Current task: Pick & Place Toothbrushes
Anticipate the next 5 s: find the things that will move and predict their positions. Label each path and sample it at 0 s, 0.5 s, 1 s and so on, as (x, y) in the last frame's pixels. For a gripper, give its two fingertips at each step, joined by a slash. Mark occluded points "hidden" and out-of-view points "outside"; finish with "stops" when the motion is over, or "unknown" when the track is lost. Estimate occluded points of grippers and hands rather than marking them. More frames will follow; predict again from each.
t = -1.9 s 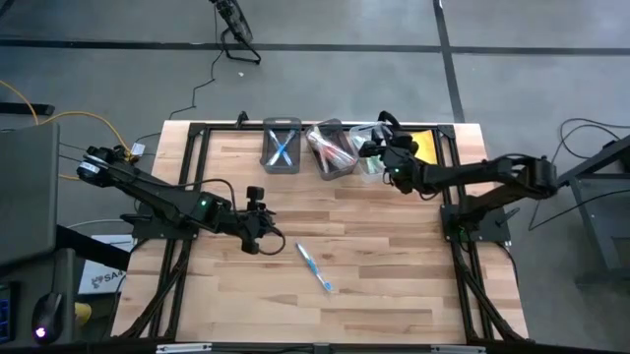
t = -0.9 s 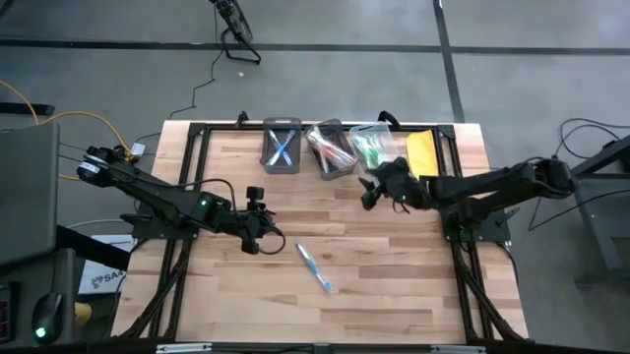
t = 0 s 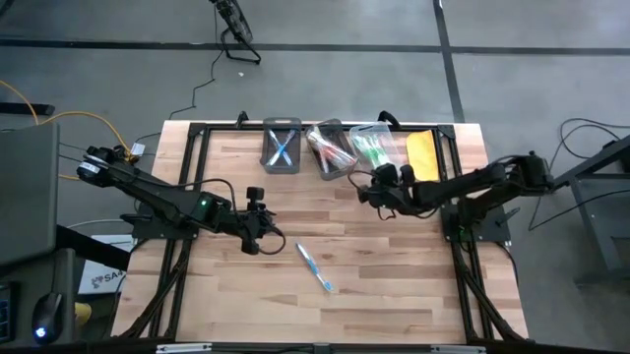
blue and white toothbrush: (314, 267) (314, 267) (314, 267) (314, 266) (313, 265) (311, 264) (308, 262) (307, 258) (307, 250) (307, 242) (306, 235)
robot's left gripper: (275, 215)/(274, 224) (275, 215)/(274, 224) (280, 232)/(277, 240) (300, 247)/(293, 256) (308, 255)/(298, 264) (302, 257)/(298, 261) (299, 260)/(298, 260) (296, 254)/(296, 254) (298, 246)/(297, 246) (299, 236)/(299, 237) (301, 233)/(300, 233)
robot's right gripper: (371, 171)/(371, 171) (379, 166)/(379, 166) (369, 177)/(374, 174) (361, 209)/(370, 196) (359, 217)/(367, 203) (357, 230)/(365, 215) (356, 245)/(363, 228) (359, 252)/(365, 235) (353, 256)/(359, 239) (348, 261)/(354, 243) (344, 260)/(351, 242)

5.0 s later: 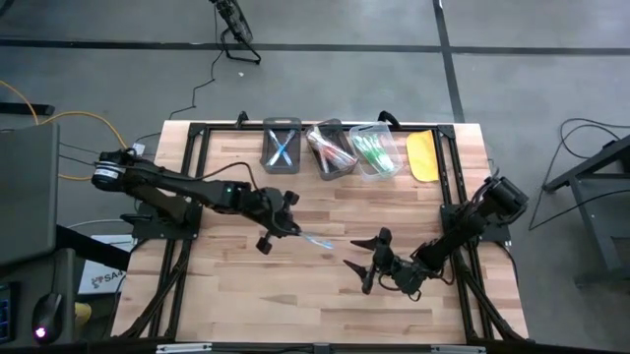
blue and white toothbrush: (306, 235) (305, 231) (305, 227) (304, 215) (283, 154) (284, 138) (285, 139) (284, 142) (283, 146) stops
robot's left gripper: (301, 233)/(300, 233) (301, 227)/(300, 227) (305, 224)/(305, 225) (304, 217)/(304, 217) (281, 164)/(281, 164) (276, 141)/(277, 141) (273, 149)/(273, 149) (278, 148)/(279, 148) (280, 148)/(286, 152) (279, 136)/(286, 143) (270, 130)/(276, 139)
robot's right gripper: (344, 260)/(351, 242) (342, 260)/(349, 242) (324, 244)/(333, 227) (311, 234)/(319, 216) (334, 220)/(346, 209) (351, 216)/(364, 206) (352, 220)/(365, 209) (352, 219)/(365, 209) (351, 220)/(364, 210) (346, 216)/(358, 204) (352, 196)/(359, 183)

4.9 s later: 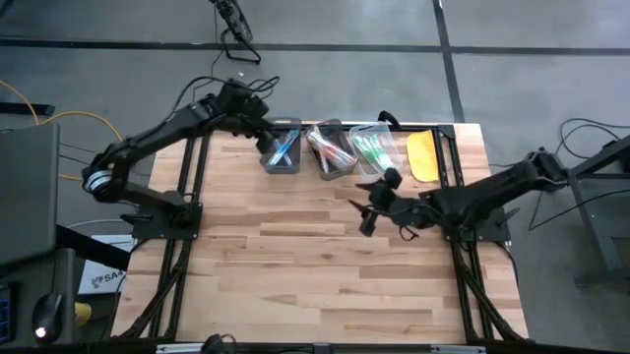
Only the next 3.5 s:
robot's left gripper: (273, 128)/(279, 136) (255, 147)/(260, 156) (250, 166)/(251, 179) (246, 187)/(245, 200) (248, 185)/(250, 198) stops
robot's right gripper: (347, 201)/(354, 188) (371, 196)/(375, 184) (388, 189)/(390, 177) (391, 184)/(393, 174) stops

